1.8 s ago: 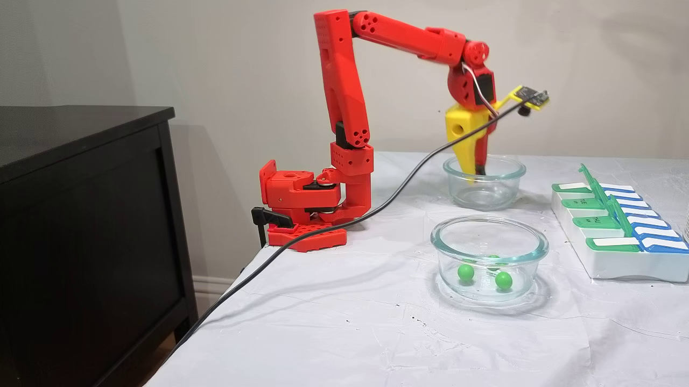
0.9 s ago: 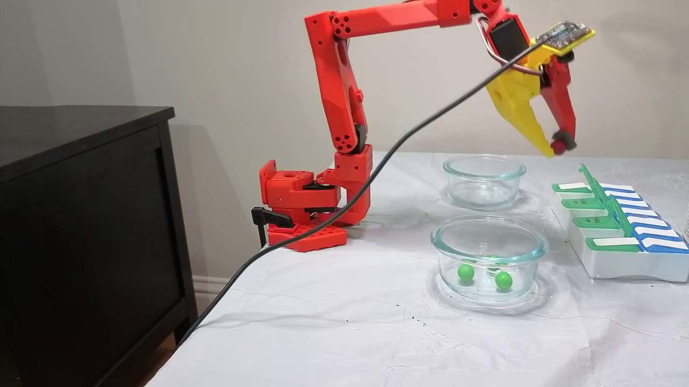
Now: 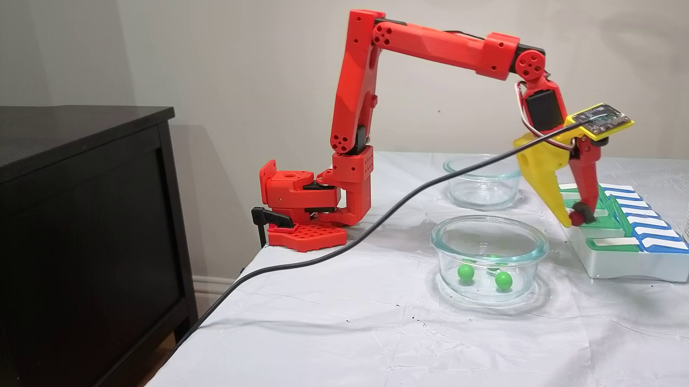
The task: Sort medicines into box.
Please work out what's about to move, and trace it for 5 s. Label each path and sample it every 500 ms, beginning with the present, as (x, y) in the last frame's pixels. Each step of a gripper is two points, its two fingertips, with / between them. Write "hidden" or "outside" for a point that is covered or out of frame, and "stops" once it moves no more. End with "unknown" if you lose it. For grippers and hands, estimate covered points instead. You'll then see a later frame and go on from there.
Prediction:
red ball: (576, 217) (595, 226) hidden hidden hidden hidden hidden hidden hidden hidden hidden
yellow and red gripper: (568, 227)/(585, 217) (585, 235)/(604, 225) (584, 233)/(603, 224) (555, 211)/(568, 207) (507, 207)/(517, 206) (479, 227)/(491, 227) (476, 239)/(497, 236) (477, 243)/(503, 239) (476, 248)/(503, 244) (474, 254)/(501, 250) (474, 262)/(501, 257)

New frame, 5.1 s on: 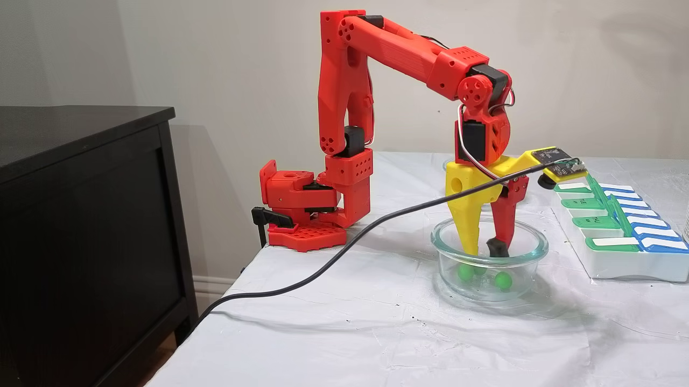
green ball: (492, 262) (492, 262) (490, 263) (487, 263) (486, 263) (485, 263) (484, 263) (484, 263) (483, 263) (483, 254) (497, 201)
yellow and red gripper: (474, 263)/(501, 258) (468, 266)/(495, 259) (468, 269)/(496, 262) (469, 272)/(496, 265) (471, 273)/(497, 265) (470, 273)/(496, 266) (471, 274)/(495, 266) (473, 274)/(493, 265) (473, 273)/(489, 264) (474, 263)/(487, 254) (488, 210)/(502, 200)

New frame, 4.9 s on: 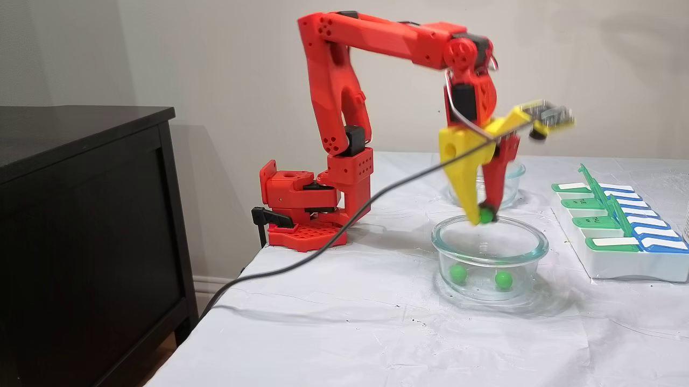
green ball: (484, 216) (549, 141) (550, 154) (553, 163) (558, 171) (572, 173) (577, 176) hidden hidden hidden hidden
yellow and red gripper: (475, 225)/(489, 215) (541, 153)/(557, 140) (542, 164)/(557, 153) (546, 173)/(560, 162) (552, 181)/(565, 170) (566, 183)/(578, 171) (571, 186)/(583, 174) (565, 193)/(580, 178) (547, 194)/(563, 182) (513, 192)/(522, 189) (469, 220)/(480, 218)

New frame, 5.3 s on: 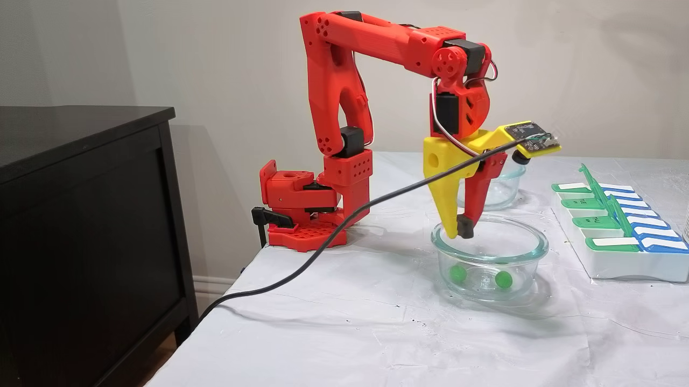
yellow and red gripper: (452, 238)/(466, 236) (464, 241)/(493, 235) (459, 253)/(487, 249) (459, 256)/(485, 253) (454, 260)/(480, 255) (454, 268)/(479, 257) (458, 269)/(484, 257) stops

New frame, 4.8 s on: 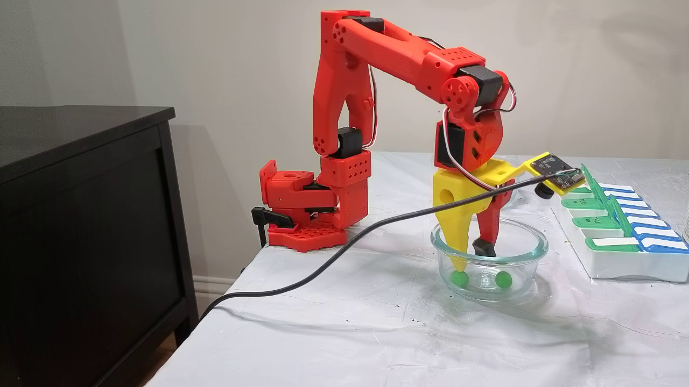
green ball: (460, 278) (459, 277) (458, 269) (458, 267) (457, 266) (468, 254) (525, 197) (565, 168) (580, 182) (570, 194) (583, 197)
yellow and red gripper: (460, 271)/(486, 257) (461, 272)/(486, 257) (456, 275)/(483, 258) (453, 276)/(475, 261) (451, 274)/(468, 261) (460, 261)/(475, 250) (518, 206)/(533, 195) (558, 178)/(573, 167) (574, 192)/(588, 180) (563, 202)/(578, 192) (576, 207)/(590, 195)

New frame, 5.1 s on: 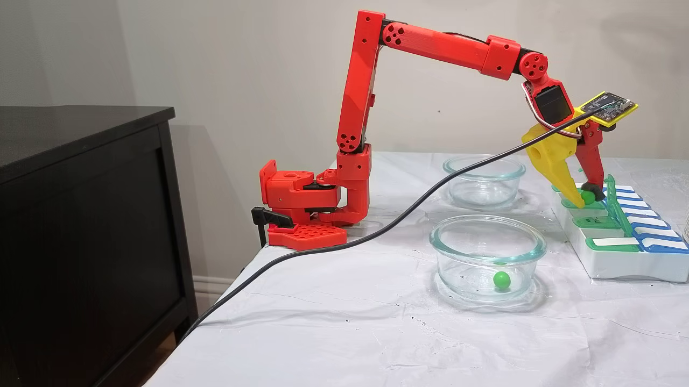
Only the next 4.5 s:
yellow and red gripper: (580, 207)/(594, 196) (574, 209)/(596, 196) (544, 203)/(558, 197) (493, 226)/(504, 223) (475, 243)/(492, 237) (476, 256)/(495, 247) (479, 268)/(499, 257) (484, 279)/(505, 267) (492, 284)/(515, 272) (499, 285)/(519, 272)

